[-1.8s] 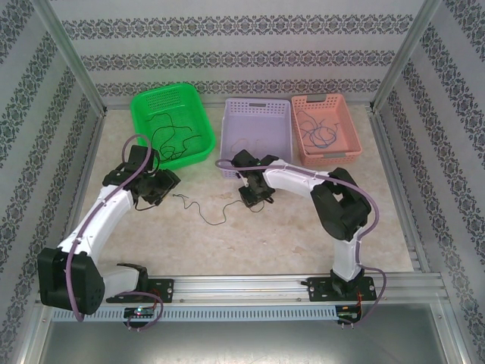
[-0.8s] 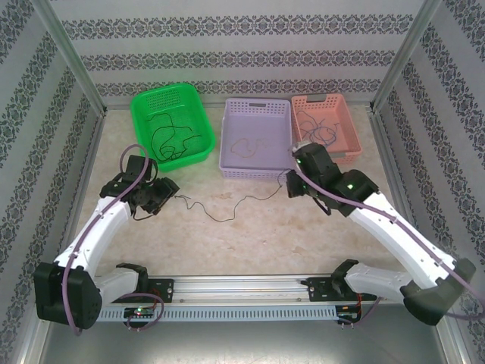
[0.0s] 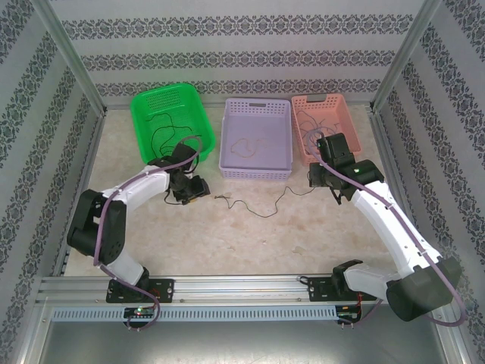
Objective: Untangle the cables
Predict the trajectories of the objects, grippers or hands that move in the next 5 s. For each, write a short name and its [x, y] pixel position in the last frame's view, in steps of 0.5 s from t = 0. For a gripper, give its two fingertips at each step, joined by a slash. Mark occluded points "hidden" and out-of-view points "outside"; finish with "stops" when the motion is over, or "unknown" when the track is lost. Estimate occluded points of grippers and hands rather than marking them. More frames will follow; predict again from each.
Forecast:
thin black cable: [268, 201] [268, 201] [268, 201] [268, 201] [268, 202] [275, 201] [283, 201] [269, 186] [251, 180] [245, 181] [247, 183]
robot's left gripper: [196, 199]/[205, 195] [207, 201]/[218, 192] [213, 196]/[219, 190] [213, 198]/[218, 196] [214, 196]/[218, 196] [217, 200]/[217, 200] [230, 205]/[230, 205] [221, 169]/[221, 169] [215, 144]/[215, 144] [218, 143]/[218, 144] [220, 142]/[220, 142]
robot's right gripper: [321, 173]/[321, 173] [319, 172]/[319, 172] [318, 173]/[319, 173] [317, 173]/[318, 173] [317, 175]/[317, 175] [317, 175]/[317, 175] [338, 167]/[338, 167] [330, 165]/[330, 165] [283, 171]/[296, 172] [229, 160]/[239, 155] [218, 152]/[222, 150]

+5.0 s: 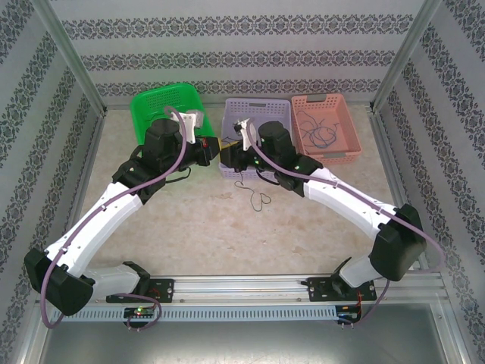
robot's left gripper: [220, 142]/[220, 142] [210, 140]/[220, 139] [230, 145]/[238, 141] [232, 154]/[237, 151] [233, 159]/[239, 155] [238, 156]/[238, 156] [229, 136]/[229, 136] [229, 146]/[230, 146] [225, 164]/[234, 155] [213, 189]/[217, 169] [227, 176]/[226, 158]
robot's right gripper: [218, 152]/[222, 150] [225, 151]/[226, 150] [239, 162]/[239, 161] [243, 162]/[243, 162] [241, 164]/[241, 163] [239, 166]/[240, 166] [236, 175]/[236, 174] [235, 171]/[235, 170] [237, 176]/[237, 175] [237, 175]/[237, 174] [232, 170]/[232, 170]

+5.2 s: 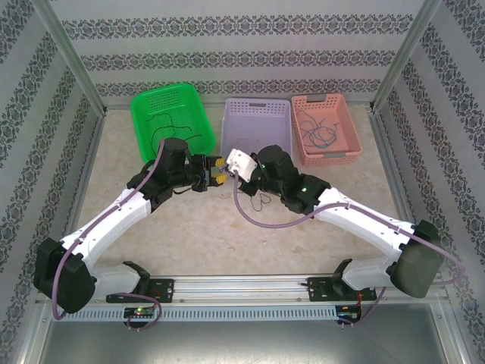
thin black cable: [248, 192] [242, 186] [213, 182] [208, 192] [204, 200] [204, 200] [210, 181] [209, 161] [206, 150] [200, 150] [171, 121]
robot's left gripper: [226, 174]/[226, 164] [217, 140]/[217, 139] [173, 133]/[174, 133] [166, 160]/[166, 160] [166, 162]/[166, 162] [165, 163]/[165, 163] [134, 118]/[134, 118] [111, 65]/[111, 65] [84, 57]/[84, 57] [114, 61]/[114, 61] [126, 36]/[126, 36]
robot's right gripper: [231, 169]/[232, 169] [220, 179]/[221, 179] [256, 182]/[263, 182] [252, 212]/[258, 214] [242, 207]/[247, 210] [242, 205]/[243, 205] [282, 196]/[283, 196] [303, 217]/[303, 218] [307, 225]/[307, 225] [306, 219]/[306, 219] [208, 144]/[208, 144]

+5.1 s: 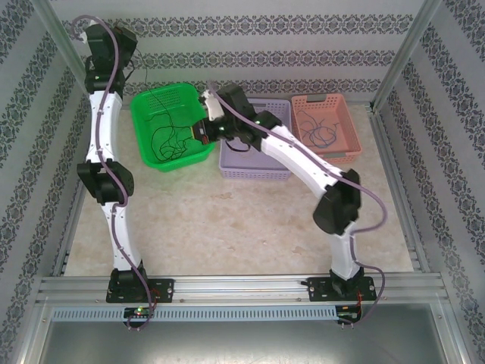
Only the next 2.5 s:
thin black cable: [164, 113] [168, 121] [168, 126] stops
robot's left gripper: [127, 34]/[127, 34] [151, 72]/[151, 71] [153, 96]/[164, 82] [133, 102]/[155, 85] [117, 180]/[145, 171] [137, 180]/[163, 176]
robot's right gripper: [195, 132]/[195, 132] [182, 131]/[189, 132] [217, 110]/[229, 111] [320, 125]/[350, 136] [321, 172]/[348, 176] [318, 167]/[344, 170]

